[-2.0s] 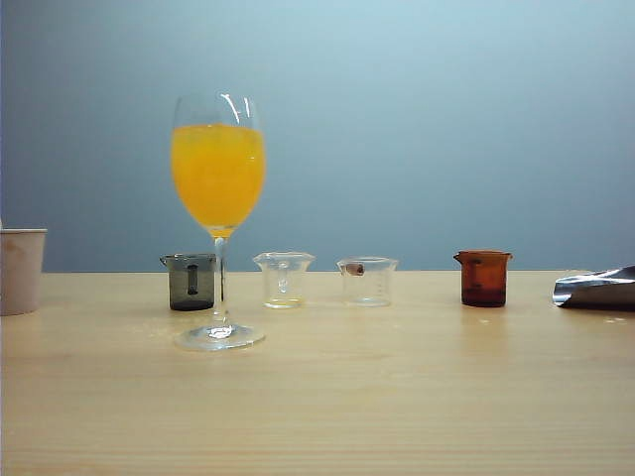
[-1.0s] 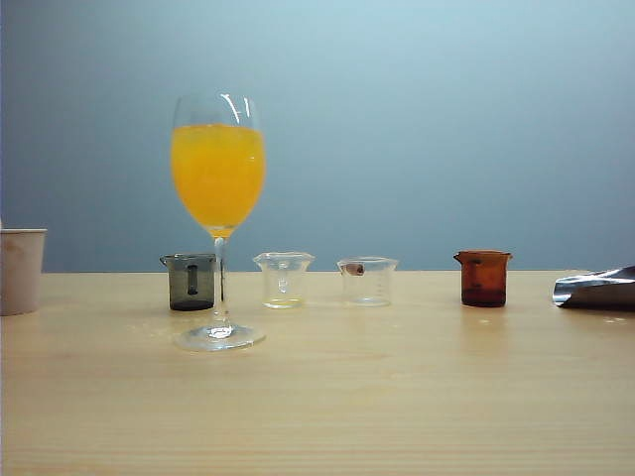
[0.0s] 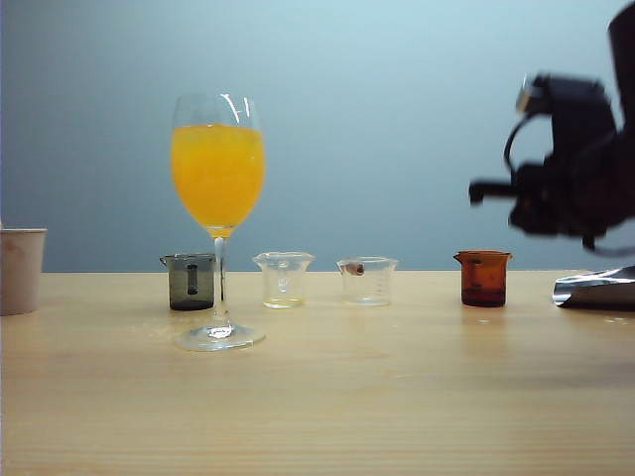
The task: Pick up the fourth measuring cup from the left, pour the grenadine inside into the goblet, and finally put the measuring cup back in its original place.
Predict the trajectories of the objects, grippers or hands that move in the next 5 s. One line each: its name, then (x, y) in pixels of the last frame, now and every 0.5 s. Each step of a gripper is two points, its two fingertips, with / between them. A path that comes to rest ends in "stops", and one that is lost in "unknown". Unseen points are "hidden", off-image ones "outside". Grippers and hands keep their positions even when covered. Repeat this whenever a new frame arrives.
amber glass measuring cup: (483, 278) (483, 278) (483, 278) (483, 278) (483, 278) (486, 277) (460, 221) (405, 151) (325, 106) (287, 101) (277, 97)
robot's left gripper: outside outside outside outside outside outside outside (145, 7)/(145, 7) (139, 29)/(139, 29) (147, 63)/(147, 63) (145, 67)/(145, 67)
robot's right gripper: (512, 217)/(514, 217) (506, 260)/(508, 260) (456, 261)/(529, 261) (448, 286)/(515, 285) (448, 285)/(514, 284) (466, 287)/(503, 286) (440, 234)/(475, 231) (385, 161)/(419, 162) (301, 111)/(336, 114) (257, 108)/(291, 102) (260, 112)/(291, 98)

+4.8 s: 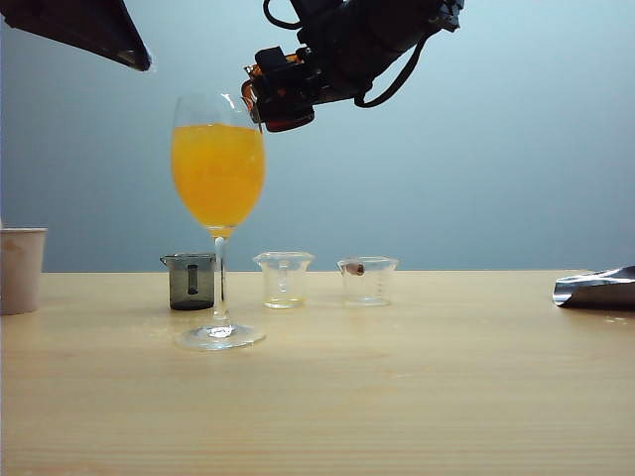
amber glass measuring cup: (280, 99) (272, 93) (259, 85) (257, 80) (258, 76) (253, 69) (245, 56) (237, 36) (234, 30) (236, 26) (232, 23)
robot's left gripper: (147, 64)/(147, 64) (144, 69)/(144, 69) (139, 78)/(139, 78) (136, 81)/(136, 81) (134, 81)/(134, 81) (132, 99)/(132, 99) (132, 99)/(132, 99) (131, 99)/(131, 99) (129, 103)/(129, 103) stops
robot's right gripper: (260, 110)/(292, 100) (257, 115)/(283, 95) (251, 114)/(274, 88) (256, 111)/(275, 81) (253, 111)/(268, 77) (253, 103)/(265, 65) (256, 96)/(266, 57) (233, 71)/(244, 30) (239, 67)/(247, 24) (241, 62)/(248, 19) (238, 58)/(244, 14)

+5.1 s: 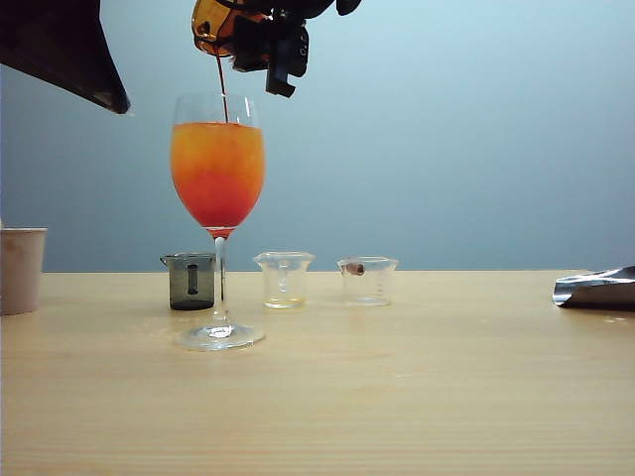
amber glass measuring cup: (231, 23) (234, 31) (235, 32) (234, 30) (231, 28) (227, 24) (224, 15) (220, 10) (220, 6) (218, 3) (217, 0)
robot's left gripper: (125, 108)/(125, 108) (124, 108)/(124, 108) (122, 108)/(122, 108) (122, 108)/(122, 108) (120, 111)/(120, 111) (119, 112)/(119, 112) (116, 115)/(116, 115) (116, 116)/(116, 116) (116, 116)/(116, 116) (115, 117)/(115, 117) (111, 121)/(111, 121)
robot's right gripper: (238, 58)/(244, 14) (244, 70)/(249, 26) (242, 69)/(245, 25) (243, 66)/(243, 20) (239, 65)/(237, 18) (235, 60)/(233, 13) (232, 53)/(229, 5) (228, 47)/outside (226, 33)/outside (224, 33)/outside (224, 28)/outside

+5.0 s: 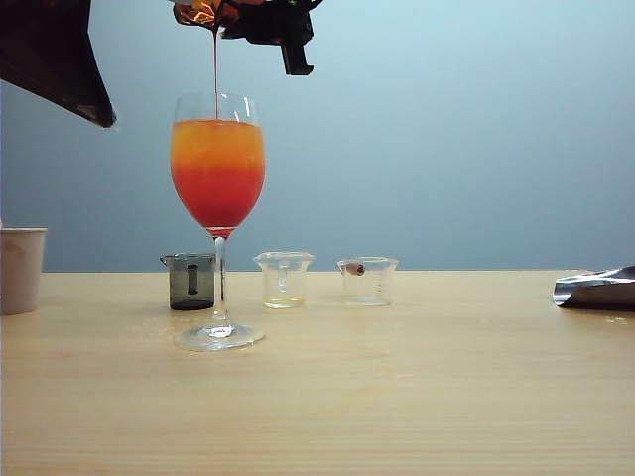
amber glass measuring cup: (217, 0) (224, 0) (220, 3) (218, 2) (207, 2) (238, 0) hidden (398, 5) (458, 115) (475, 217) (470, 258)
robot's left gripper: (111, 121)/(111, 121) (111, 121)/(111, 121) (111, 121)/(111, 121) (111, 121)/(111, 121) (111, 121)/(111, 121) (111, 121)/(111, 121) (117, 114)/(117, 114) (119, 113)/(119, 113) (162, 60)/(162, 60) (178, 39)/(178, 39) (222, 11)/(222, 11)
robot's right gripper: (224, 27)/outside (232, 29)/outside (226, 33)/outside (223, 33)/outside (213, 29)/outside outside outside outside (444, 130)/(480, 130) (454, 225)/(490, 224) (447, 260)/(482, 260)

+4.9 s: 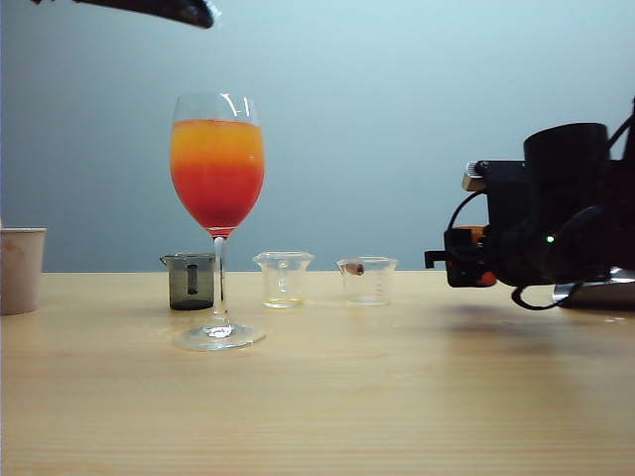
amber glass measuring cup: (472, 256) (460, 268) (460, 275) stops
robot's left gripper: (212, 18)/(212, 18) (229, 12)/(229, 12) (227, 16)/(227, 16) (225, 21)/(225, 21) (225, 21)/(225, 21) (221, 19)/(221, 19) outside outside outside (41, 124)/(41, 124) (41, 163)/(41, 163)
robot's right gripper: (452, 264)/(487, 264) (441, 277)/(475, 276) (441, 285)/(475, 284) (435, 287)/(479, 286) (429, 298)/(485, 296) (465, 296)/(498, 295) (495, 214)/(497, 214) (566, 65)/(569, 66) outside outside outside

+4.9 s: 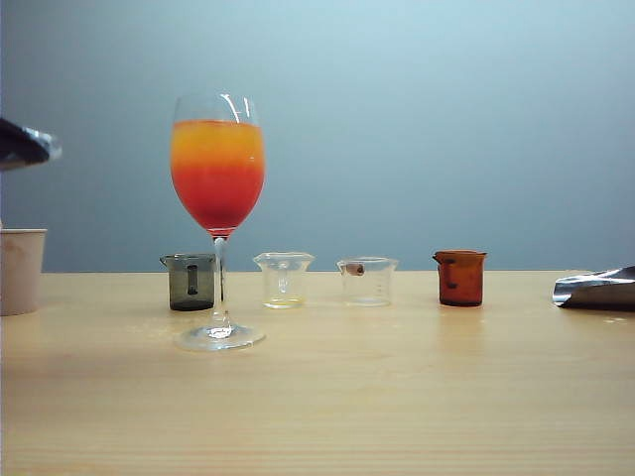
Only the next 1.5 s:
robot's left gripper: (41, 154)/(41, 154) (25, 171)/(25, 171) outside outside

